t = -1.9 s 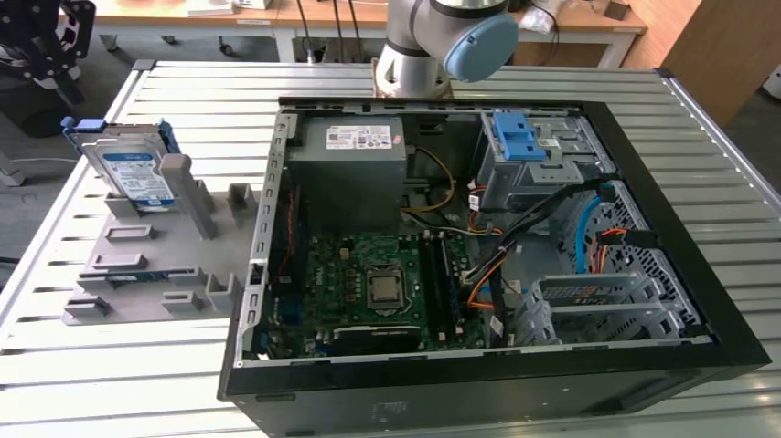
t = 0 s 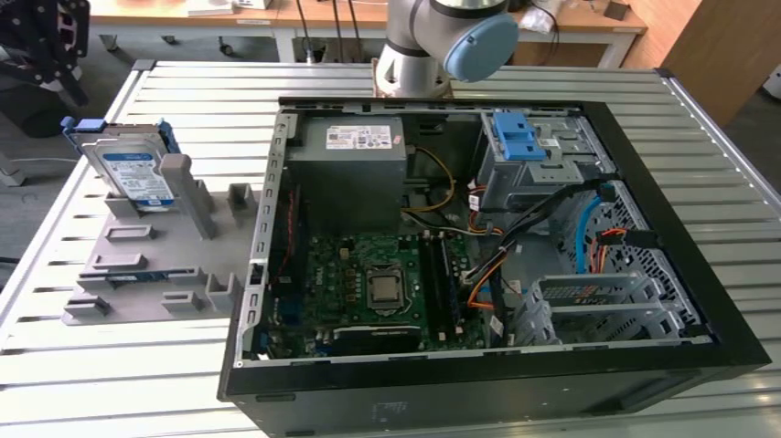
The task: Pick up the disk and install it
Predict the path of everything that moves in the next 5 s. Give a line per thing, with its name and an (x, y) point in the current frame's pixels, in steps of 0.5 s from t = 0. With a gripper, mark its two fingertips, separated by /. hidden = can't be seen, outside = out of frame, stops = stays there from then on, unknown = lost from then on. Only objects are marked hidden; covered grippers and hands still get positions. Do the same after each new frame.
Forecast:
gripper: (78, 104)/(78, 104) (79, 105)/(79, 106) (80, 107)/(80, 108) (81, 110)/(81, 110) (81, 110)/(81, 111) (81, 110)/(81, 111) (87, 104)/(76, 118) (91, 103)/(74, 127) (95, 106)/(75, 134) (95, 110)/(76, 138) (96, 113)/(78, 141)

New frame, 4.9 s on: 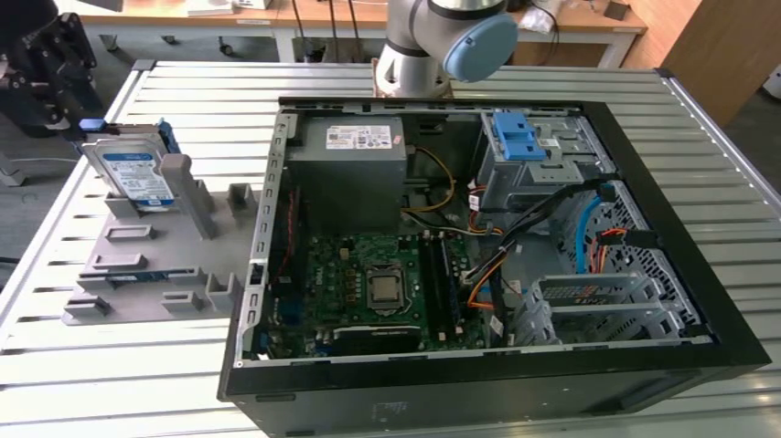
gripper: (96, 113)/(78, 140) (98, 116)/(81, 143) (100, 120)/(84, 147) (102, 123)/(86, 151) (103, 128)/(89, 151) (104, 130)/(91, 153) (106, 134)/(93, 157) (107, 136)/(95, 159) stops

